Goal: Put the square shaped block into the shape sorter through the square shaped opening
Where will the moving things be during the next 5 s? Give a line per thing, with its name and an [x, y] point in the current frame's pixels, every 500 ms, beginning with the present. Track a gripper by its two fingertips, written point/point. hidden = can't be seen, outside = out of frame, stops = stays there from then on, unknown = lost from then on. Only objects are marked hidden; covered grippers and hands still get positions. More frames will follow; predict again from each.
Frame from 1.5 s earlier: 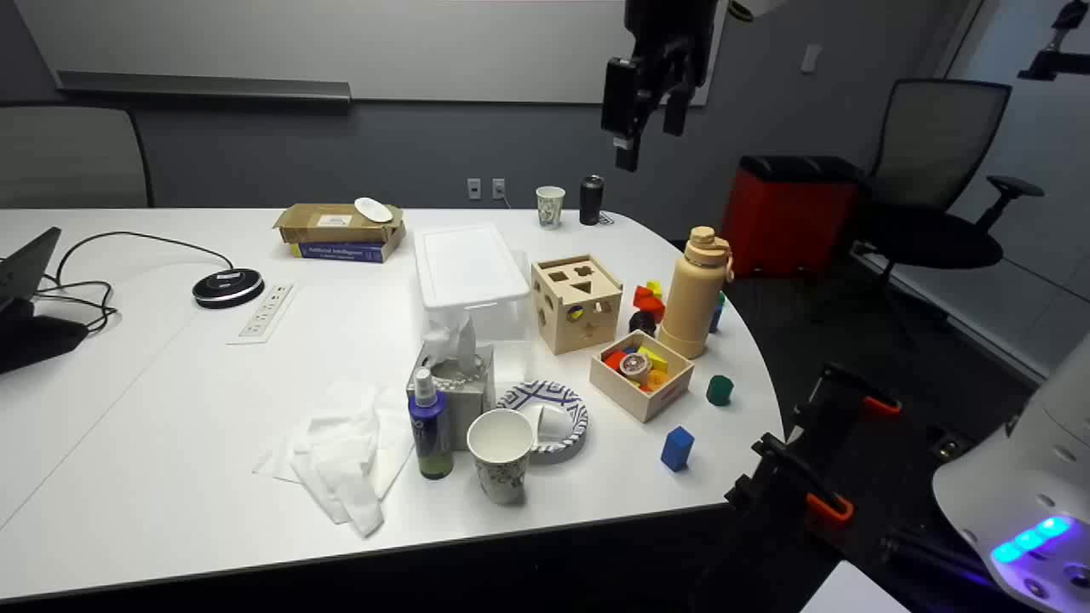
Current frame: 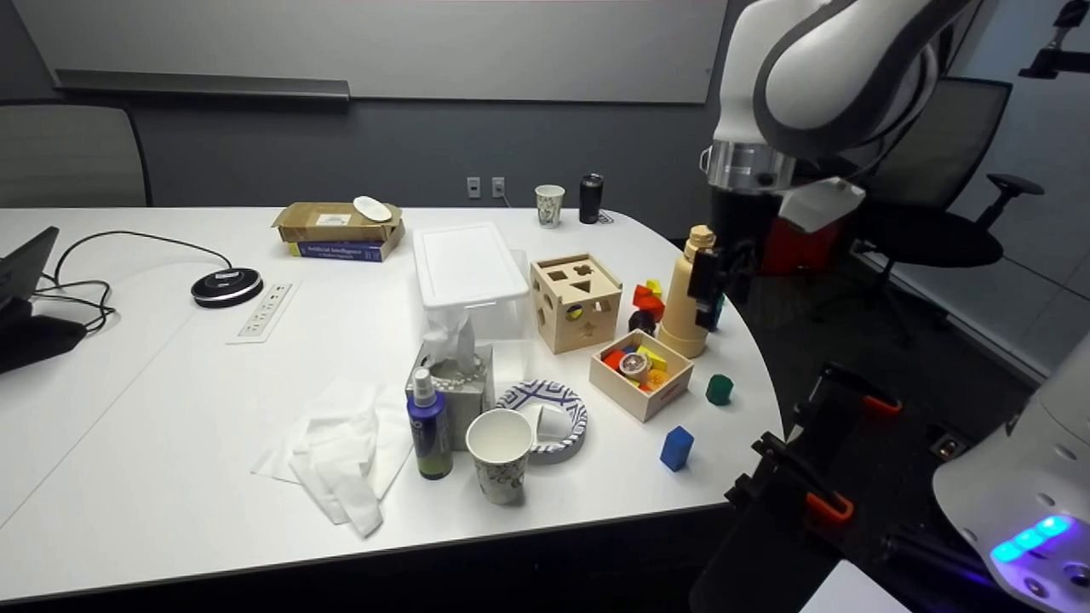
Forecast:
blue square block: [678, 448] [678, 448] [678, 448] [678, 448] [677, 448] [675, 451] [670, 449] [657, 399] [630, 303] [599, 226] [577, 216]
gripper: [735, 303]/[705, 325] [745, 393]/[719, 425] [741, 423]/[718, 458] [726, 426]/[704, 461] [696, 426]/[674, 461] [681, 439]/[668, 460] [672, 446]/[664, 459] [663, 402]/[654, 414] [630, 275]/[619, 282] [596, 194]/[583, 198] [581, 216]/[568, 219]

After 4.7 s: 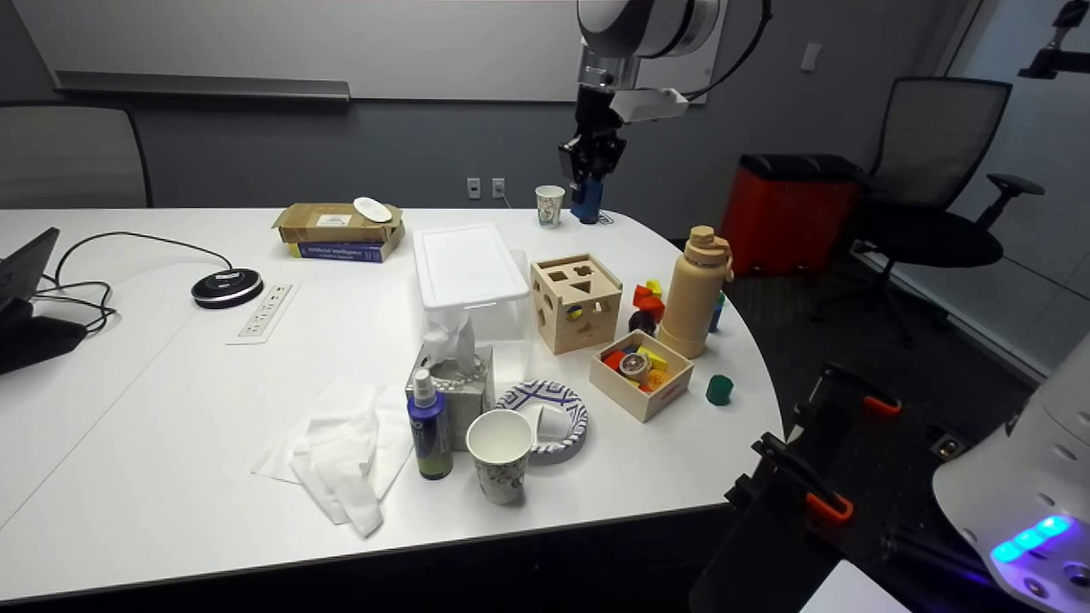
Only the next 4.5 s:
blue square block: [589, 201] [572, 223] [572, 240] [567, 255] [564, 262] [563, 263] [562, 265] hidden hidden hidden
gripper: [590, 199]/[578, 202] [578, 223]/[566, 226] [578, 241]/[564, 243] [573, 257]/[560, 259] [567, 263]/[553, 265] [567, 264]/[553, 266] [569, 265]/[556, 268] [574, 259]/[543, 264] [567, 246]/[530, 252] [571, 228]/[531, 235]

